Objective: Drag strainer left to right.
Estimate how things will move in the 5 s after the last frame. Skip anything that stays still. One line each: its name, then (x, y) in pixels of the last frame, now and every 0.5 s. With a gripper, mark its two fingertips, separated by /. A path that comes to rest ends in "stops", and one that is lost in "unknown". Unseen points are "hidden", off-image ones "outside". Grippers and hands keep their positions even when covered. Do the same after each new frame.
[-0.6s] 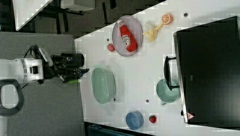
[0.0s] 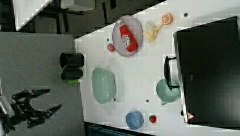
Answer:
green oval strainer: (104, 85) (104, 85) (104, 85) (104, 85) (104, 86) (104, 86) (105, 86) (112, 85) (119, 83) (127, 82) (135, 79)
robot gripper: (50, 90)/(62, 105) (66, 91)/(73, 105) (81, 92)/(84, 105) (91, 87)/(93, 100) (97, 85)/(99, 99) (102, 83)/(104, 97) (108, 81)/(110, 96) (116, 77)/(118, 93) (123, 74)/(125, 91) (132, 72)/(133, 89) (142, 69)/(143, 87)

